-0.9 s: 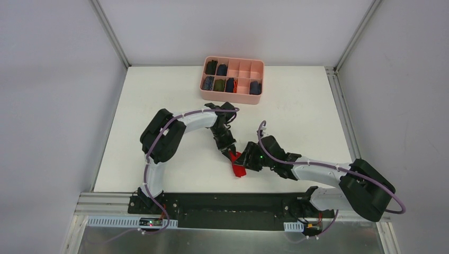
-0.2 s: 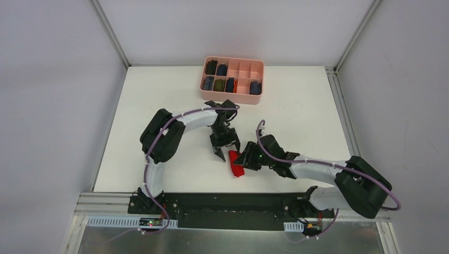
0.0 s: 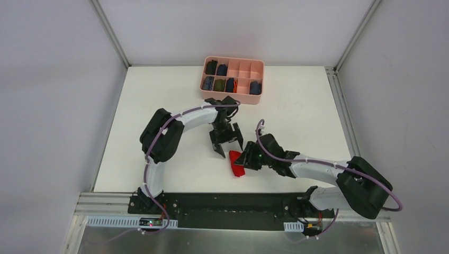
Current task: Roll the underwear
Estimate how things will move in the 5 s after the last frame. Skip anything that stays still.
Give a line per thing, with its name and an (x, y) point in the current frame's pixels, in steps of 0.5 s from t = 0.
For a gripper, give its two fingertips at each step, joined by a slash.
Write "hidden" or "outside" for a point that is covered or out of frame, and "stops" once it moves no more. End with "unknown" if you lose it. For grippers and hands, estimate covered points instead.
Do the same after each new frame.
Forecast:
red rolled underwear: (237, 163) (252, 161) (262, 155) (271, 146) (277, 142) (276, 143) (276, 143) (275, 133) (263, 112) (250, 105) (246, 107)
pink divided organizer tray: (232, 80) (232, 80) (232, 80) (232, 80) (232, 80) (233, 80) (232, 86) (234, 96) stops
robot's left gripper: (225, 156)/(241, 150) (219, 140)/(234, 132) (215, 130)/(231, 122) (217, 96)/(230, 91) (220, 86)/(232, 82) (221, 88)/(231, 87) (224, 97)/(233, 97) (227, 110)/(238, 112) (214, 98)/(232, 99) (182, 119)/(201, 116) (181, 121)/(200, 118)
robot's right gripper: (235, 163)/(240, 164) (248, 162)/(253, 163) (259, 153)/(264, 154) (272, 144)/(277, 146) (276, 141)/(281, 144) (275, 142)/(280, 145) (275, 142)/(280, 145) (274, 133)/(279, 136) (263, 112)/(269, 114) (248, 103)/(253, 104) (244, 107)/(249, 108)

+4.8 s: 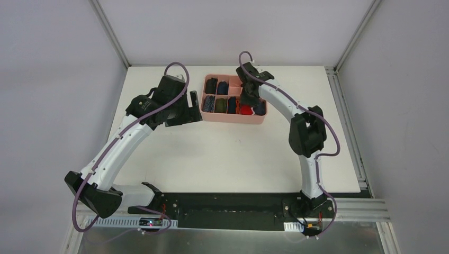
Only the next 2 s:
robot's right gripper: (246, 105)/(250, 106) (244, 112)/(248, 113) (242, 109)/(250, 111) (239, 101)/(254, 105) (263, 98)/(284, 104)

